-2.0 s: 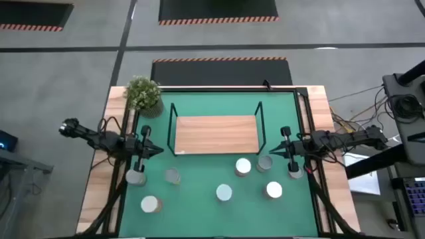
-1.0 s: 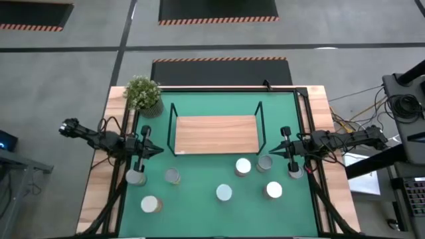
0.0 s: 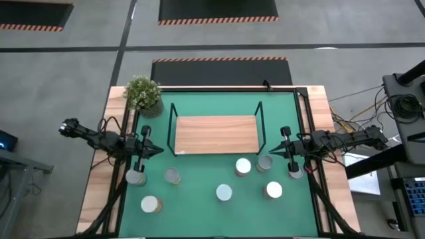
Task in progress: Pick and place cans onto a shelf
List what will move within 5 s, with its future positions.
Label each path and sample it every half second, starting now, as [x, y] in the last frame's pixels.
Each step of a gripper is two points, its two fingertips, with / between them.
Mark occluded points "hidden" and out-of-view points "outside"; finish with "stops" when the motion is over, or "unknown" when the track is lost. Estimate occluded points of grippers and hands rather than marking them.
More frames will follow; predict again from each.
robot's left gripper: [164, 151]/[164, 151] [164, 151]/[164, 151] [159, 146]/[159, 146] [137, 131]/[137, 131] [146, 135]/[146, 135] [165, 140]/[165, 140] [200, 159]/[200, 159] [214, 184]/[214, 184] [222, 198]/[222, 198] [223, 188]/[223, 201] [224, 183]/[225, 202]
robot's right gripper: [267, 154]/[267, 154] [267, 154]/[267, 154] [269, 150]/[269, 150] [270, 145]/[270, 145] stops

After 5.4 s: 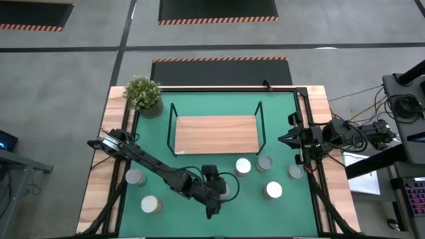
tin can with silver lid: [222, 193] [222, 193] [222, 193] [221, 182] [219, 170] [213, 150] [203, 128] [200, 127] stops
robot's left gripper: [224, 180]/[225, 199] [223, 182]/[224, 201] [224, 184]/[225, 203] [224, 186]/[224, 201] [223, 166]/[220, 181] [216, 142]/[215, 157] [201, 116]/[207, 129] [200, 118]/[206, 131] stops

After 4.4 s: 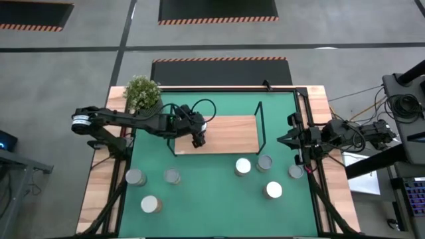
tin can with silver lid: [199, 127] [199, 128] [199, 128] [199, 127] hidden hidden hidden hidden hidden hidden [189, 119]
robot's left gripper: [199, 117]/[205, 130] [198, 117]/[205, 130] [203, 116]/[208, 131] [200, 124]/[200, 125] [200, 126]/[200, 126] [198, 125]/[198, 125] [196, 123]/[196, 123] [191, 119]/[191, 119] [189, 116]/[189, 116] [196, 116]/[196, 116] [212, 169]/[212, 169]

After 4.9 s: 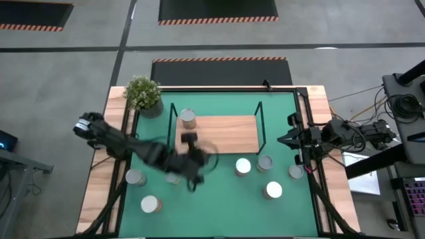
robot's left gripper: [211, 157]/[211, 157] [212, 184]/[212, 184] [202, 177]/[202, 177] [193, 169]/[193, 169] stops
robot's right gripper: [269, 143]/[269, 143] [267, 142]/[267, 142] [258, 144]/[258, 143] [252, 147]/[252, 147] [246, 152]/[246, 152] [242, 153]/[242, 153] [247, 171]/[247, 171] [246, 183]/[246, 183] [237, 178]/[237, 178] [236, 175]/[236, 174] [234, 161]/[234, 161]

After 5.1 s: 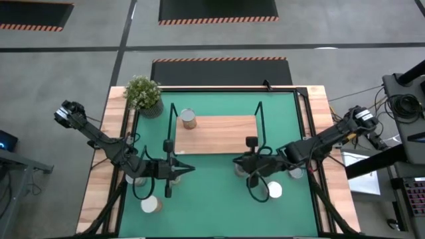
tin can with silver lid: [242, 167] [242, 167] [242, 167] [242, 167] hidden hidden hidden [214, 138] stops
robot's right gripper: [232, 161]/[232, 161] [241, 159]/[242, 158] [241, 169]/[243, 154] [243, 175]/[244, 158] [243, 174]/[244, 157] [242, 173]/[243, 160] [225, 164]/[227, 149] [219, 140]/[222, 127] [213, 141]/[216, 127] [213, 139]/[216, 124] [226, 145]/[226, 135]

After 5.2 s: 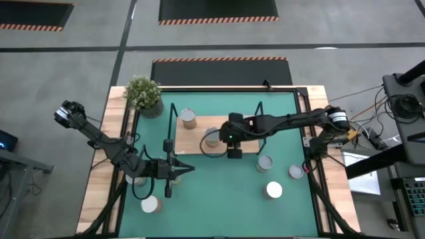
tin can with silver lid: [212, 137] [201, 136] [192, 135] stops
robot's right gripper: [225, 138]/[225, 134] [204, 134]/[204, 134] [199, 144]/[199, 144] [197, 138]/[197, 138] [201, 128]/[201, 128] [198, 128]/[198, 127] [187, 131]/[187, 130] [188, 133]/[188, 133] [189, 136]/[189, 136] [191, 127]/[191, 127] [196, 125]/[196, 125]

